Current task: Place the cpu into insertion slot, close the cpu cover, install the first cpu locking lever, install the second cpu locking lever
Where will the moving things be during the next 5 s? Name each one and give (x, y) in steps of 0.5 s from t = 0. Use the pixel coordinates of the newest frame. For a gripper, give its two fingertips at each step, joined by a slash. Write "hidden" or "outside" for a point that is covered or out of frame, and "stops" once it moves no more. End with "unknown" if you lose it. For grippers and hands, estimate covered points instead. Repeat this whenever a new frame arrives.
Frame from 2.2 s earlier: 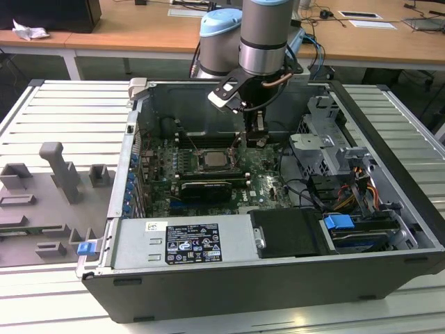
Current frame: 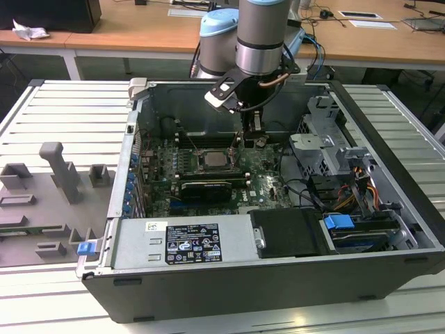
metal CPU cover: (234, 148) (234, 148) (234, 148) (233, 147) (233, 147) (232, 147) (232, 147) (230, 148) (222, 152) (218, 156) (216, 160)
gripper: (248, 149)/(248, 149) (247, 149)/(247, 149) (246, 149)/(246, 149) (245, 149)/(245, 149) (243, 149)/(243, 149) (242, 149)/(242, 149) (242, 149)/(242, 149) (241, 149)/(241, 149) stops

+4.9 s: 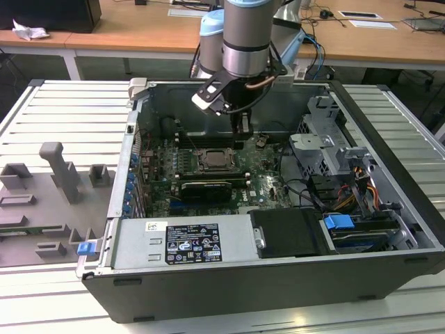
gripper: (238, 150)/(238, 150) (236, 151)/(235, 151) (228, 152)/(228, 151) (221, 152)/(221, 152) (218, 152)/(218, 152) stops

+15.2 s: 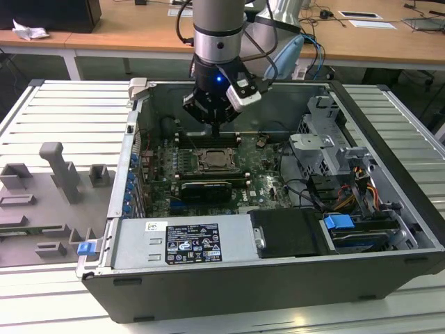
gripper: (215, 139)/(215, 139) (215, 139)/(215, 139) (214, 139)/(213, 139) (208, 139)/(208, 139) (207, 139)/(207, 139) (205, 139)/(205, 140) (202, 140)/(201, 140) (201, 140)/(201, 140) (200, 140)/(199, 140) (196, 140)/(196, 140) (190, 140)/(189, 140)

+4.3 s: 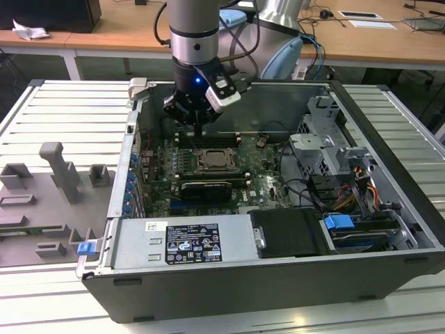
metal CPU locking lever: (191, 141) (191, 141) (191, 141) (191, 141) (191, 141) (192, 141) (192, 141) (199, 140) (207, 141) (212, 143) (212, 143)
gripper: (198, 140)/(198, 140) (193, 140)/(192, 140) (186, 140)/(186, 140) (182, 140)/(181, 140) (179, 140)/(179, 140) (179, 137)/(178, 137) (181, 136)/(181, 136) (189, 136)/(189, 136) (200, 135)/(200, 135) (209, 134)/(209, 134) (211, 137)/(211, 137)

